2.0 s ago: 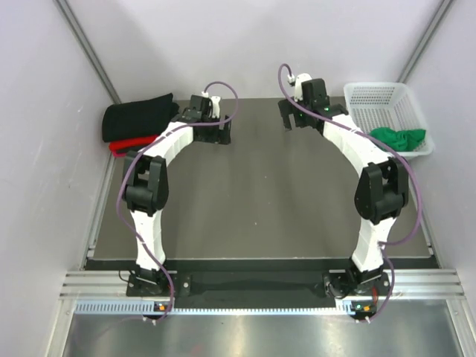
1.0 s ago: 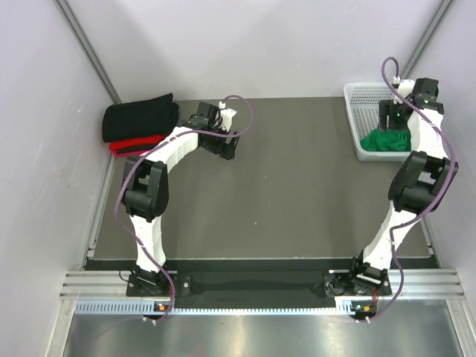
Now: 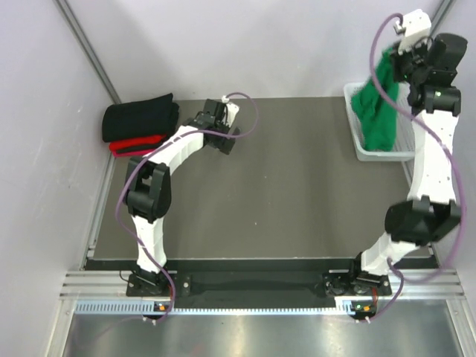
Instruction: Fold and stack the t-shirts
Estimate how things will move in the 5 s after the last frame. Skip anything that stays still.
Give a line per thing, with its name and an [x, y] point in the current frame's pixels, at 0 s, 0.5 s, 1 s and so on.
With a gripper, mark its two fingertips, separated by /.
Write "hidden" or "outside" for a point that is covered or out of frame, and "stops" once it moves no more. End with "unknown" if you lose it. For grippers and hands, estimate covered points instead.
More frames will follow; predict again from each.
green t-shirt: [378, 105] [309, 95] [277, 166] [277, 166] [277, 166] [277, 166] [268, 159] [279, 161] [281, 162] stops
robot's left gripper: [207, 138]/[227, 149] [188, 125]/[209, 132] [205, 135]/[217, 141] [224, 162]/[234, 167] [210, 159]/[223, 165] [208, 154]/[221, 160] [200, 150]/[214, 155] [217, 151]/[226, 154] [247, 155]/[254, 159] [251, 142]/[257, 145] [261, 152]/[264, 154]
robot's right gripper: [392, 59]/[392, 59] [345, 25]/[350, 22] [319, 135]/[330, 125] [281, 170]/[284, 158] [272, 184]/[272, 173] [274, 181]/[274, 180] [271, 102]/[271, 102] [319, 92]/[319, 92] [325, 104]/[325, 104] [326, 115]/[326, 115] [328, 118]/[328, 118]

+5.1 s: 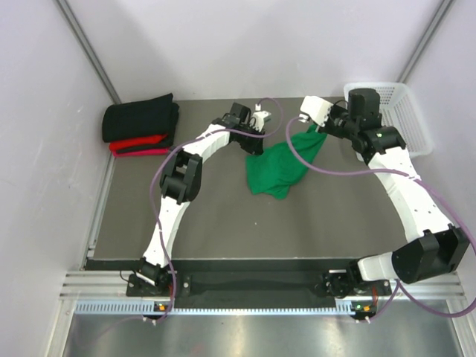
green t-shirt: [283, 164] [281, 162] [259, 129] [244, 149] [242, 189] [247, 198] [251, 191] stops
robot's left gripper: [262, 154]/[263, 155] [251, 141]/[251, 141] [211, 84]/[211, 84] [173, 82]/[173, 82] [169, 108]/[169, 108] [195, 124]/[195, 124] [208, 122]/[208, 122] [207, 128]/[207, 128] stops
robot's right gripper: [328, 118]/[328, 118] [329, 112]/[329, 112] [323, 107]/[323, 107] [321, 116]/[321, 116] [330, 145]/[330, 145] [321, 142]/[323, 139] [338, 158]/[340, 151] [318, 200]/[317, 195] [316, 202]/[314, 198] stops

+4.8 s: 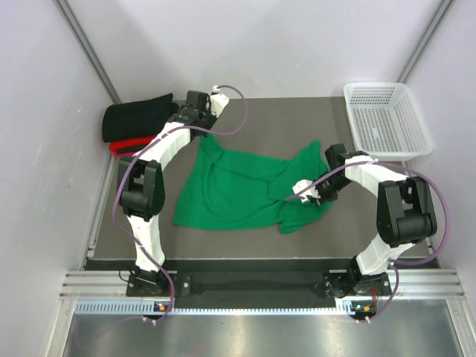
green t-shirt: [251, 191] [251, 191] [253, 190] [257, 184] [257, 184] [257, 184] [257, 185] [257, 185] [257, 178] [262, 154] [287, 162]
robot's left gripper: [205, 127]/[205, 127] [206, 128]/[206, 128] [203, 128]/[207, 131] [191, 121]/[201, 130] [192, 139]/[199, 142] [197, 140]/[204, 142] [195, 138]/[202, 140] [199, 137]/[201, 138] [195, 128]/[195, 128] [158, 94]/[158, 94] [127, 117]/[127, 117]
robot's right gripper: [315, 204]/[314, 201] [315, 198]/[315, 198] [311, 142]/[311, 142] [321, 118]/[321, 118] [319, 120]/[319, 120] [317, 121]/[317, 121] [316, 122]/[316, 122] [314, 123]/[314, 123] [320, 114]/[320, 114] [362, 74]/[362, 74] [432, 119]/[432, 119]

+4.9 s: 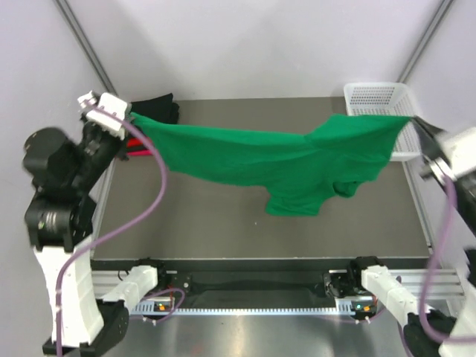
green t-shirt: [287, 158] [283, 193] [275, 205] [265, 206] [267, 184] [264, 175] [261, 175] [261, 174] [261, 177] [262, 182] [262, 186]
robot's left gripper: [133, 115]/[133, 115] [94, 125]/[94, 125] [139, 118]/[139, 118] [175, 145]/[175, 145] [180, 131]/[180, 131] [181, 122]/[181, 122] [182, 114]/[182, 114] [182, 116]/[182, 116] [180, 119]/[180, 119] [178, 127]/[178, 127] [178, 143]/[178, 143]
robot's right gripper: [414, 113]/[414, 113] outside [405, 93]/[405, 93] [343, 124]/[343, 124] [332, 98]/[332, 98] [322, 99]/[322, 99] [322, 97]/[322, 97] [328, 102]/[328, 102] [327, 118]/[327, 118] [332, 129]/[332, 129] [332, 157]/[332, 157]

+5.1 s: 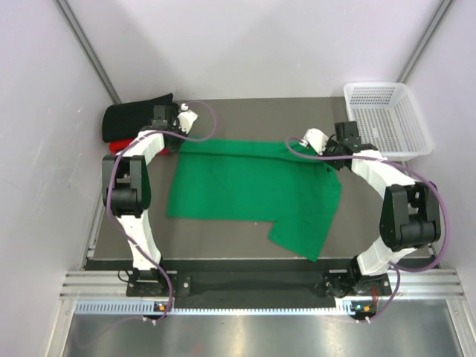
robot's left gripper: [178, 147]/[178, 147] [177, 151]/[177, 151] [177, 160]/[177, 160] [172, 144]/[178, 148] [187, 152]/[191, 154] [196, 155]/[199, 158] [198, 156]/[202, 159] [198, 157]/[201, 159] [198, 153]/[202, 156] [196, 147]/[199, 149] [194, 146]/[196, 148]
robot's right gripper: [332, 160]/[332, 160] [333, 164]/[333, 164] [336, 167]/[336, 167] [329, 162]/[334, 153] [306, 166]/[310, 159] [296, 165]/[299, 157] [294, 160]/[295, 157] [294, 166]/[294, 165] [286, 178]/[287, 175] [323, 146]/[326, 143] [330, 171]/[333, 168]

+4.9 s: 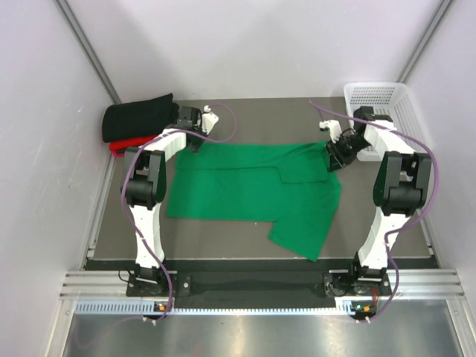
robot's right gripper: [330, 171]/[333, 168] [327, 177]/[331, 173] [325, 179]/[329, 176] [324, 180]/[327, 177] [326, 179]/[327, 178] [323, 175]/[324, 174] [325, 176]/[327, 173] [325, 179]/[328, 176] stops

